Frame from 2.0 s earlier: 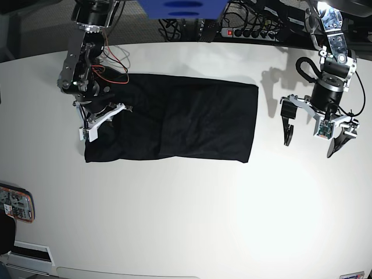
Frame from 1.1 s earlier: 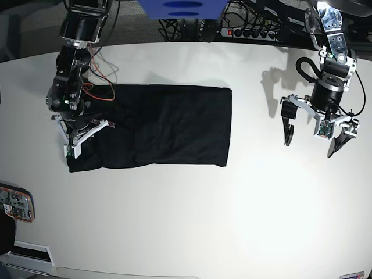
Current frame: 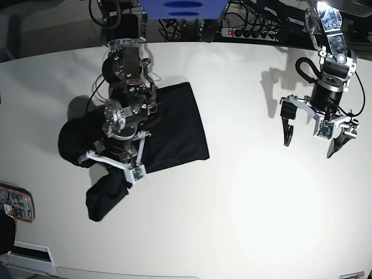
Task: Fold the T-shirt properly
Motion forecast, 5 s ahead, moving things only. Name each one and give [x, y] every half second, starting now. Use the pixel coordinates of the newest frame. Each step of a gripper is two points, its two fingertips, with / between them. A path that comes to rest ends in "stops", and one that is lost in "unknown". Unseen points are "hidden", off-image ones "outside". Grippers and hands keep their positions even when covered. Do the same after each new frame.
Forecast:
black T-shirt: [134, 139] [159, 137] [172, 132] [177, 131] [182, 129] [185, 128] [185, 127] [185, 126] [185, 126] [183, 126] [178, 126]
robot's left gripper: [336, 161]/[297, 153] [336, 161]/[297, 153] [333, 161]/[294, 152] [334, 161]/[295, 152] [339, 160]/[301, 153] [340, 160]/[301, 152] [339, 160]/[300, 152] [339, 161]/[300, 153] [321, 161]/[282, 150] [311, 160]/[273, 148] [262, 141]/[226, 121]
robot's right gripper: [100, 159]/[98, 160] [133, 147]/[130, 148] [168, 135]/[165, 137] [185, 134]/[183, 136] [199, 125]/[187, 131] [205, 91]/[194, 100] [206, 108]/[194, 116] [180, 131]/[167, 137] [175, 135]/[163, 140] [173, 136]/[162, 140] [163, 135]/[152, 138]

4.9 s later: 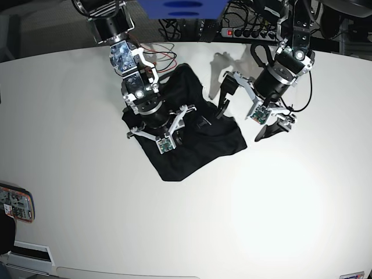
black T-shirt: [182, 126] [166, 128] [166, 128] [166, 130] [164, 138] [166, 141] [174, 141] [177, 141] [185, 138] [189, 136] [190, 135]
robot's left gripper: [261, 146]/[226, 126] [220, 121]/[190, 94] [202, 121]/[177, 95] [202, 122]/[178, 97] [234, 147]/[207, 126] [250, 165]/[222, 147] [262, 181]/[235, 164] [262, 195]/[235, 180] [252, 197]/[226, 181] [250, 199]/[224, 182] [279, 205]/[248, 189]
robot's right gripper: [169, 135]/[158, 138] [154, 157]/[142, 160] [150, 191]/[137, 193] [161, 169]/[150, 172] [148, 168]/[137, 172] [136, 158]/[125, 160] [134, 142]/[123, 145] [133, 122]/[120, 125] [154, 110]/[142, 115] [172, 102]/[160, 107] [131, 131]/[118, 133]

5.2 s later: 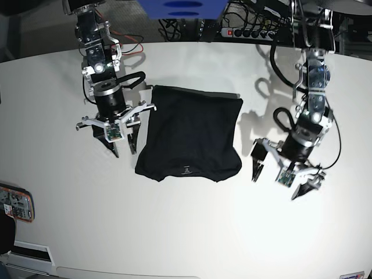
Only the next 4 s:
robot's left gripper: [297, 205]/[261, 191] [305, 161]/[265, 144] [326, 112]/[285, 99] [296, 66]/[264, 45] [286, 20]/outside [265, 8]/outside [264, 9]/outside [255, 7]/outside [245, 12]/outside
robot's right gripper: [126, 147]/[113, 149] [68, 141]/[54, 141] [39, 90]/[25, 89] [47, 43]/[35, 43] [72, 10]/[61, 11] outside [96, 6]/[86, 8] [97, 29]/[88, 29] [110, 5]/[101, 6]

